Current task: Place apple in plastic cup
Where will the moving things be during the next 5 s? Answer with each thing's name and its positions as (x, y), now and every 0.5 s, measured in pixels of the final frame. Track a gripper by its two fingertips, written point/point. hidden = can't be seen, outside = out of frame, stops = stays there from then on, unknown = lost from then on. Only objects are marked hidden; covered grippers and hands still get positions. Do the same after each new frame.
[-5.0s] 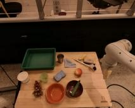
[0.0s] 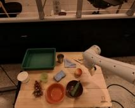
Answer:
robot's right gripper: (92, 75)/(82, 66) (91, 75)/(81, 66) (90, 75)/(80, 66) (89, 75)/(79, 66) (89, 76)/(79, 67) (89, 76)/(79, 67) (89, 76)/(79, 68) (89, 77)/(79, 68) (90, 77)/(79, 69) stops

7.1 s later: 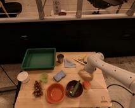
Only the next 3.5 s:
robot's right gripper: (92, 79)/(80, 72) (92, 79)/(80, 73) (92, 79)/(80, 73) (93, 79)/(81, 73) (94, 80)/(82, 73) (95, 82)/(83, 75) (96, 87)/(83, 79) (93, 88)/(86, 83)

